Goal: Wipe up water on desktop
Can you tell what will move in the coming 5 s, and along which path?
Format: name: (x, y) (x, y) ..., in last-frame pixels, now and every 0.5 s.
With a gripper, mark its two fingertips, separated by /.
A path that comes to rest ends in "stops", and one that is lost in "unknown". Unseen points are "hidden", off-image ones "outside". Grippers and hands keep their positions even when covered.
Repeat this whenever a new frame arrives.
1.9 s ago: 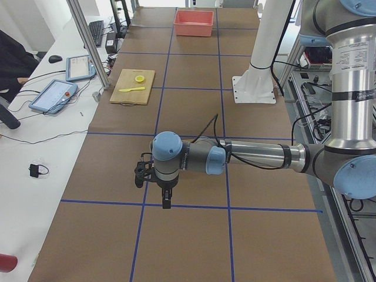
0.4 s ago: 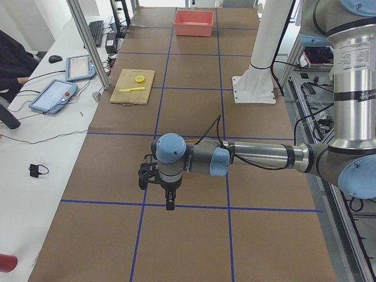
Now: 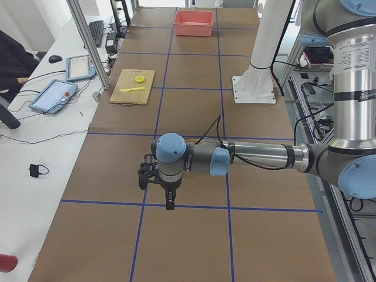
robot's left gripper: (170, 206)/(171, 184) (169, 208)/(170, 186) (167, 208)/(168, 186) (163, 203)/(165, 182) (156, 195)/(159, 174) (151, 172)/(152, 153) (156, 155)/(154, 138) (156, 156)/(155, 140) (160, 150)/(158, 135) (161, 147)/(160, 140) (160, 144)/(160, 143)

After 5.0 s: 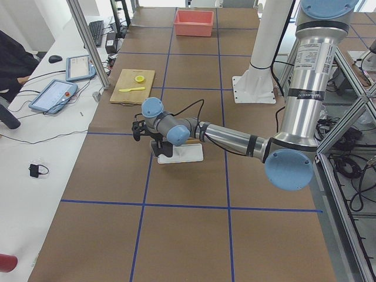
dark grey cloth: (162, 148) (156, 135) (151, 122) (150, 107) (164, 88) (173, 76) (178, 69) (183, 63) (185, 62) (188, 61) (189, 61)
robot's left gripper: (160, 144)/(160, 143) (156, 141)/(155, 141) (145, 124)/(145, 123) (145, 98)/(145, 98) (161, 80)/(160, 80) (173, 69)/(173, 69) (176, 62)/(176, 61) (182, 57)/(181, 57) (187, 54)/(186, 53) stops
robot's right gripper: (190, 5)/(191, 1) (190, 5)/(191, 1) (187, 6)/(188, 2) (182, 13)/(180, 10) (181, 20)/(175, 18) (186, 37)/(178, 35) (195, 52)/(185, 50) (196, 54)/(186, 51) (196, 54)/(186, 51) (193, 54)/(188, 53) (191, 54)/(190, 54)

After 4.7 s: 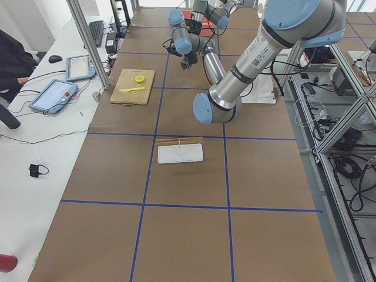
dark grey cloth: (189, 61) (189, 61) (190, 61) (188, 54) (185, 48) (181, 43) (182, 44) (192, 53) (201, 62) (202, 65) (191, 59)
robot's left gripper: (187, 56)/(187, 56) (187, 56)/(186, 56) (186, 60)/(178, 56) (178, 71)/(167, 63) (169, 83)/(160, 73) (159, 93)/(155, 81) (155, 106)/(154, 93) (149, 113)/(149, 100) (147, 117)/(147, 104) stops
robot's right gripper: (192, 55)/(188, 54) (191, 54)/(190, 54) (190, 53)/(190, 53) (186, 49)/(186, 49) (182, 43)/(182, 42) (178, 37)/(178, 37) (181, 41)/(180, 40) (191, 55)/(191, 54) (204, 63)/(204, 63) (206, 65)/(206, 65) (189, 58)/(189, 58)

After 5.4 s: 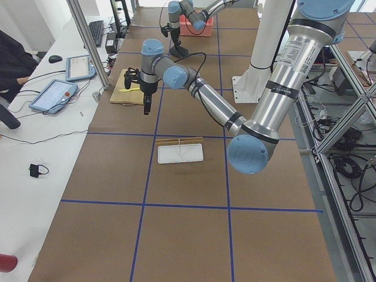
dark grey cloth: (179, 52) (185, 58) (191, 63) (196, 66) (195, 62) (195, 59) (188, 50) (180, 39) (176, 27) (182, 13) (187, 17)
robot's left gripper: (146, 114)/(147, 101) (147, 117)/(147, 104) (148, 123)/(148, 110) (149, 125)/(149, 112) (148, 122)/(148, 109) stops
robot's right gripper: (178, 50)/(178, 50) (176, 50)/(176, 50) (185, 60)/(185, 59) (203, 67)/(203, 67) (206, 65)/(205, 65) (196, 56)/(196, 56) (188, 48)/(188, 48) (181, 39)/(181, 39) (177, 17)/(177, 17) (187, 7)/(187, 7) (196, 8)/(196, 8)

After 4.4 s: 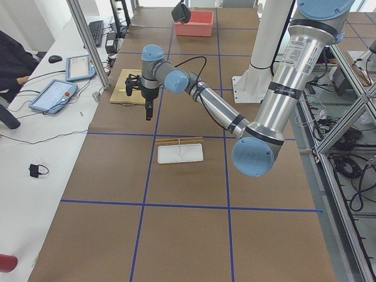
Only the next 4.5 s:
dark grey cloth: (181, 13) (187, 17) (192, 20) (198, 24) stops
robot's left gripper: (149, 119)/(149, 106) (149, 119)/(149, 106) (149, 122)/(149, 109) (149, 140)/(151, 126) (158, 182)/(162, 163) (165, 216)/(170, 194) (162, 222)/(166, 199) (157, 210)/(158, 189) stops
robot's right gripper: (185, 7)/(185, 7) (195, 8)/(195, 8) (198, 8)/(198, 7) (195, 7)/(196, 3) (194, 8)/(194, 3) (192, 9)/(193, 5) (194, 10)/(195, 6) (194, 10)/(196, 5) (192, 8)/(194, 3) (194, 7)/(196, 2)

